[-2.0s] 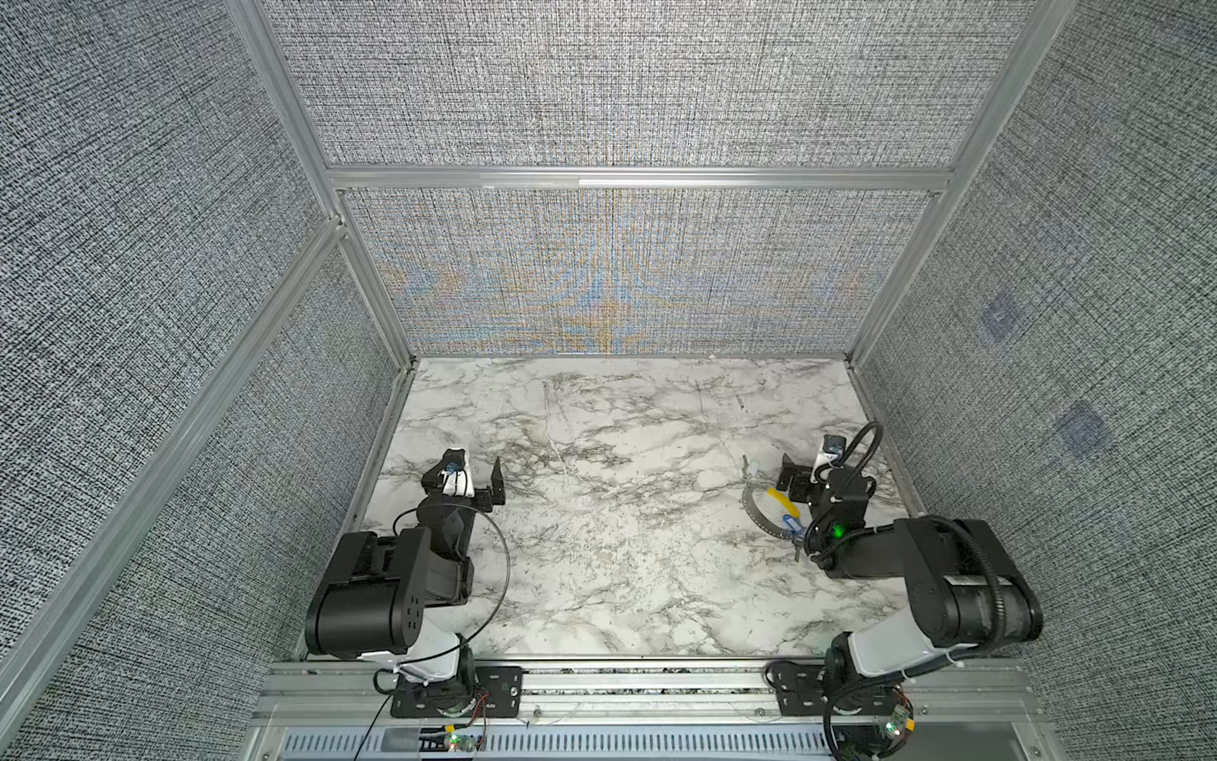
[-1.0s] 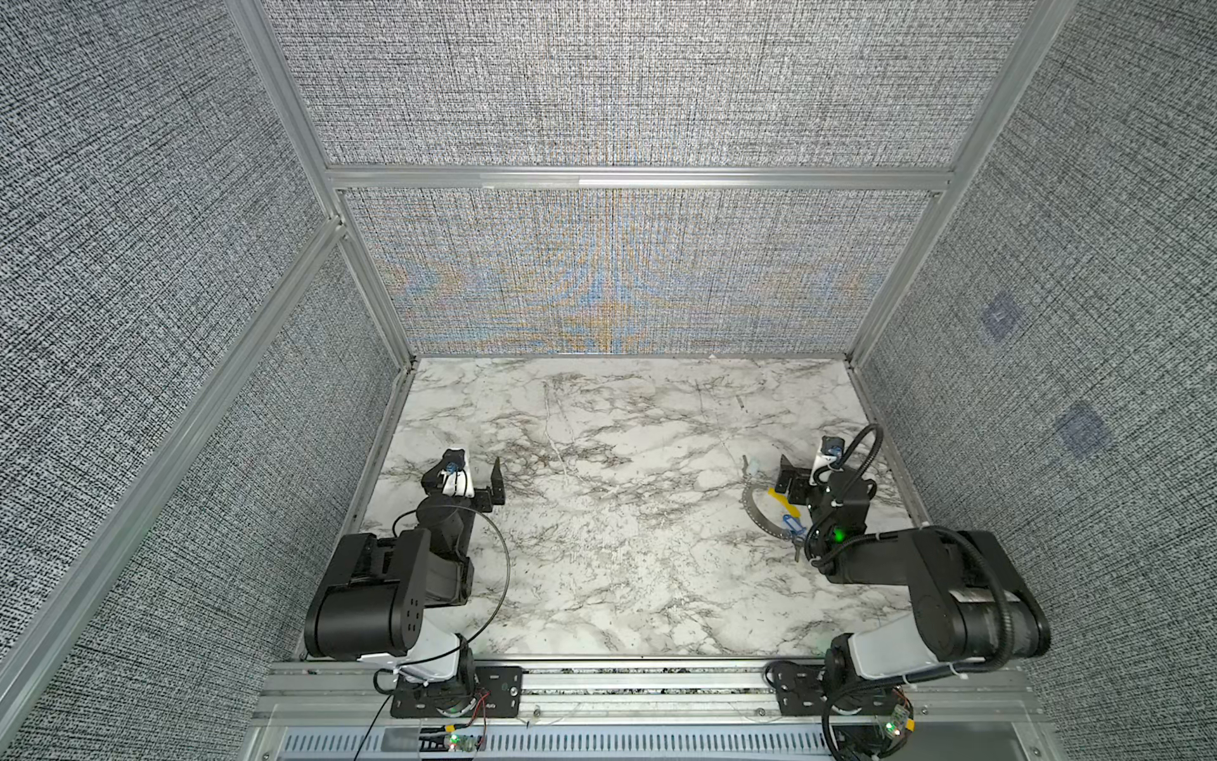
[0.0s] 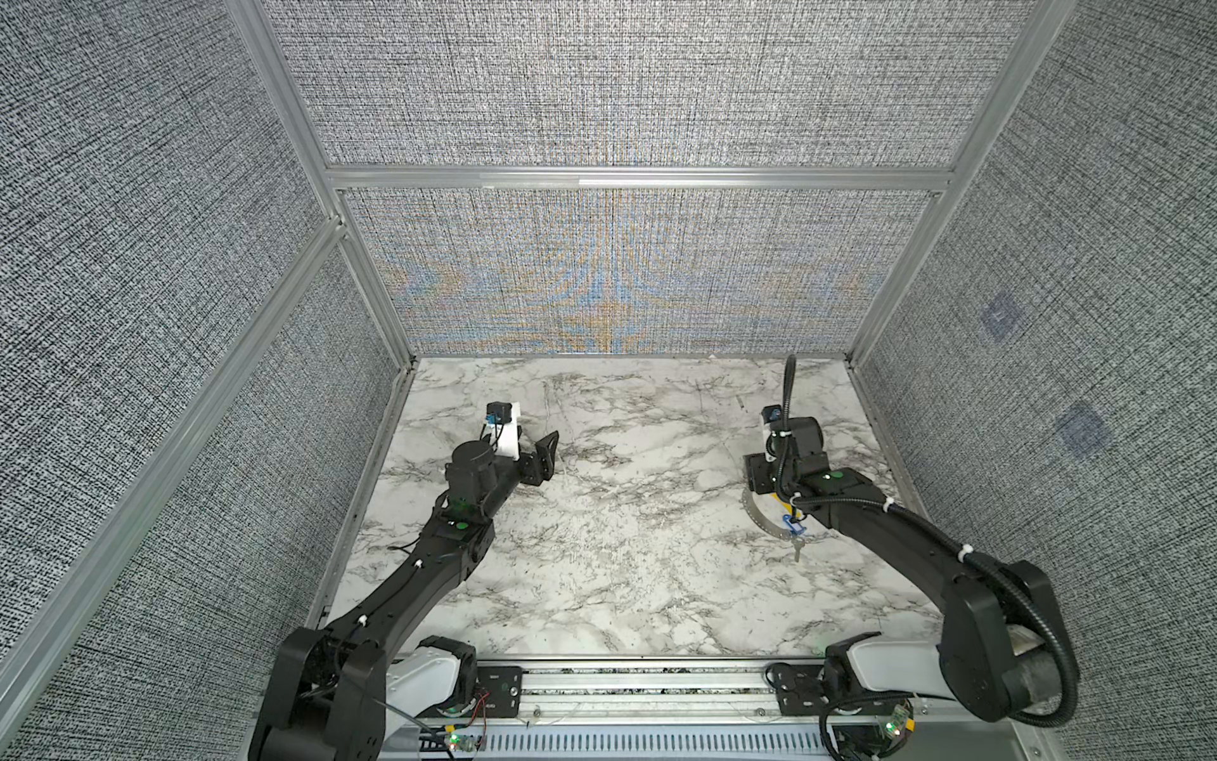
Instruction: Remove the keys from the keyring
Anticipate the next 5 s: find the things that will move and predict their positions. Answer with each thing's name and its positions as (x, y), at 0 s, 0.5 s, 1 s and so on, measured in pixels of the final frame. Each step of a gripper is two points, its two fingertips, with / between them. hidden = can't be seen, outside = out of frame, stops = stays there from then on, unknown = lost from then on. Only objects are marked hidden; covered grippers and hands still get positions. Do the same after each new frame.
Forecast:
metal keyring with yellow sleeve: (770, 506) (770, 506) (770, 506) (770, 506) (770, 506) (770, 506) (760, 503) (716, 495) (679, 499) (661, 505) (650, 508)
key with blue tag: (795, 533) (795, 533) (795, 533) (795, 533) (795, 533) (795, 532) (787, 528) (739, 511) (673, 516) (655, 524) (646, 529)
left gripper: (557, 432)/(519, 424) (581, 436)/(544, 429) (584, 442)/(548, 432) (584, 443)/(550, 432) (586, 442)/(554, 431) (590, 441)/(555, 430) (590, 439)/(556, 430) (582, 440)/(549, 431) (593, 468)/(567, 453) (620, 497)/(606, 476) (636, 514)/(628, 487)
right gripper: (747, 462)/(776, 462) (732, 479)/(764, 475) (729, 486)/(758, 482) (734, 491)/(754, 487) (738, 492)/(751, 490) (741, 493)/(747, 491) (732, 491)/(738, 489) (695, 480)/(700, 476) (675, 486)/(678, 482) (663, 495)/(664, 490) (653, 498)/(653, 493)

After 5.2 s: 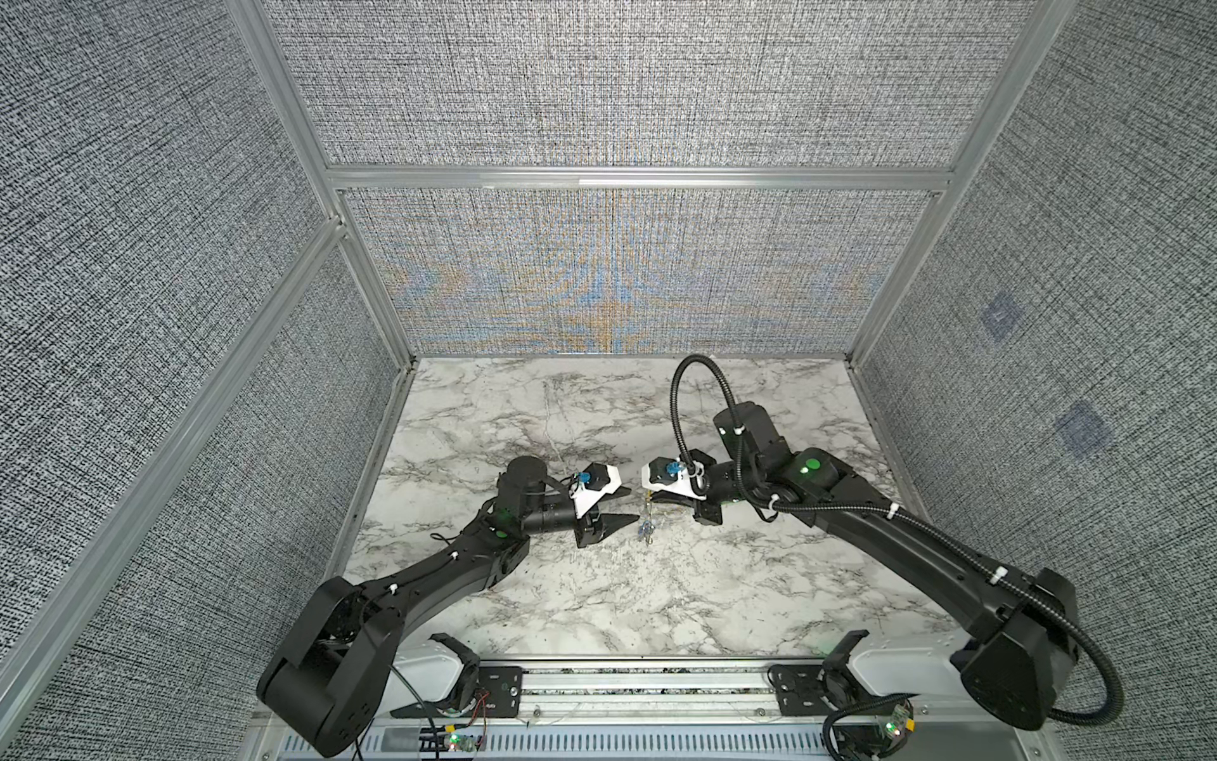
left gripper: (639, 517)/(631, 489) (646, 517)/(635, 489) (650, 510)/(639, 487) (649, 510)/(639, 491) (650, 503)/(642, 491) (649, 497)/(645, 491) (650, 497)/(646, 491) (652, 497)/(648, 491) (653, 494)/(650, 488) (658, 489)/(655, 483) (661, 481)/(660, 475)
right gripper: (650, 498)/(650, 493) (646, 495)/(646, 489) (646, 491)/(646, 485) (648, 487)/(648, 482) (647, 487)/(647, 481) (648, 487)/(648, 481) (649, 488)/(649, 482) (650, 489)/(650, 483) (655, 489)/(656, 480) (664, 498)/(667, 484) (678, 507)/(687, 485)

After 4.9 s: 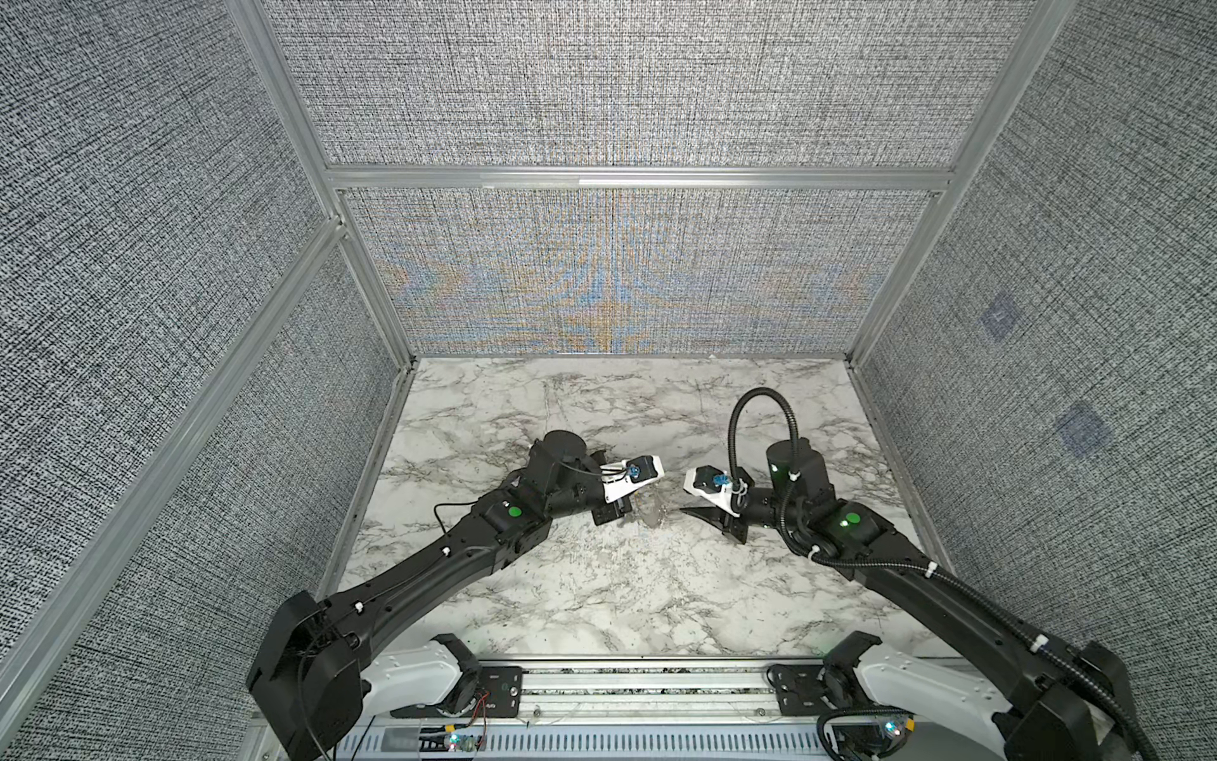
right gripper: (679, 510)/(687, 487) (676, 498)/(684, 479) (671, 490)/(677, 475) (667, 486)/(671, 476) (667, 485)/(670, 480) (667, 485)/(669, 480) (667, 487)/(670, 475) (666, 489)/(671, 468) (662, 484)/(670, 464) stops

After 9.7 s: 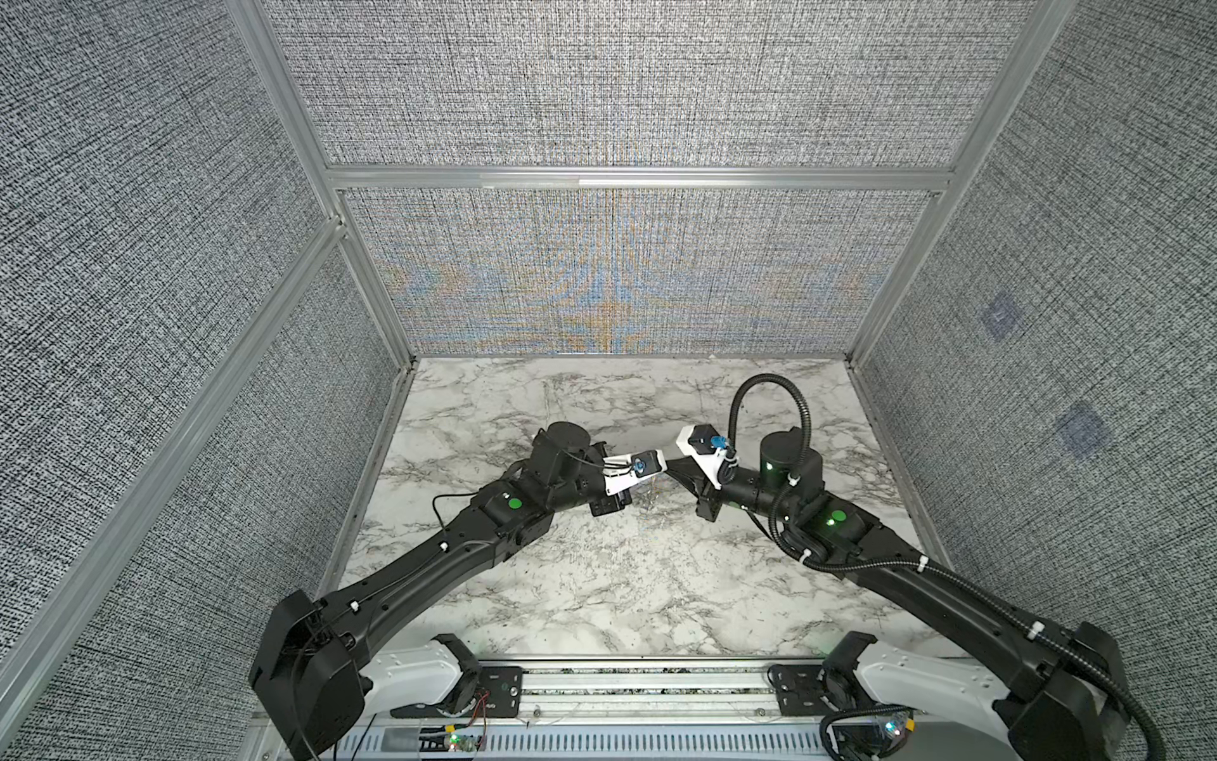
key with blue tag: (639, 508) (634, 517) (643, 517) (654, 514) stops

